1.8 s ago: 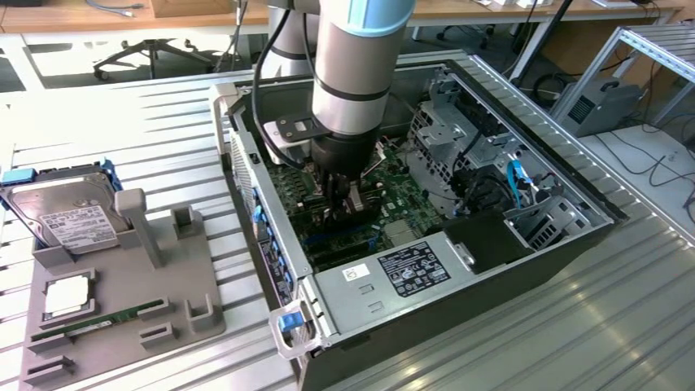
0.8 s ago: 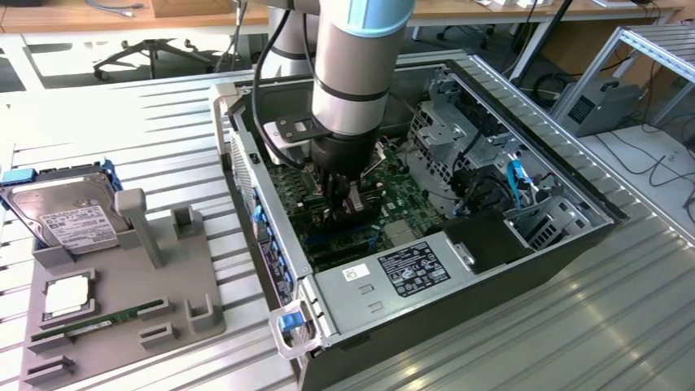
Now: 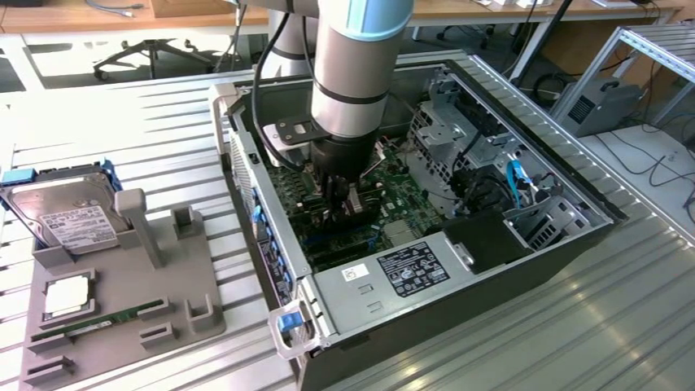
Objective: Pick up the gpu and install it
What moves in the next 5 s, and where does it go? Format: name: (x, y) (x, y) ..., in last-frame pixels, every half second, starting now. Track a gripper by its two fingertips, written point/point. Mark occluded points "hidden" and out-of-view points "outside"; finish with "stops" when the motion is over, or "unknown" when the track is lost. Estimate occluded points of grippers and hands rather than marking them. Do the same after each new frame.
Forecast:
gripper: (327, 213)/(331, 222) (327, 213)/(331, 222) (326, 211)/(332, 224) (327, 207)/(333, 220) (328, 196)/(335, 210) (330, 193)/(335, 202) (335, 196)/(335, 196) (345, 193)/(345, 194) (352, 191)/(352, 192) stops

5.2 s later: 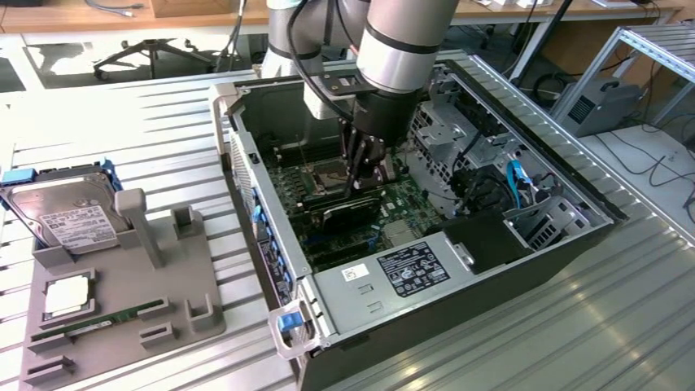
gripper: (352, 191)/(353, 192) (343, 194)/(343, 194) (334, 197)/(334, 197) (330, 200)/(330, 200) stops

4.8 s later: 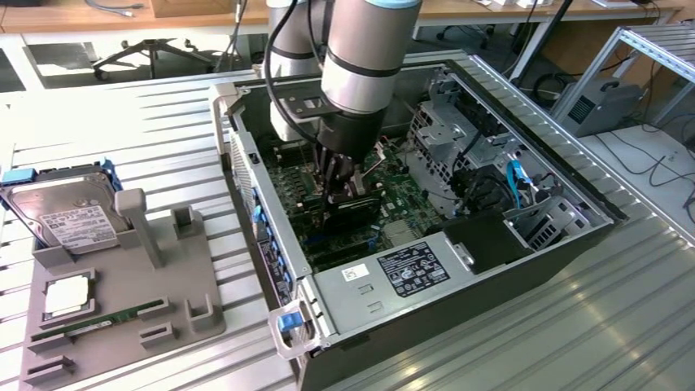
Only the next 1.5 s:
gripper: (328, 207)/(328, 208) (329, 199)/(330, 199) (335, 196)/(335, 196) (344, 193)/(344, 194)

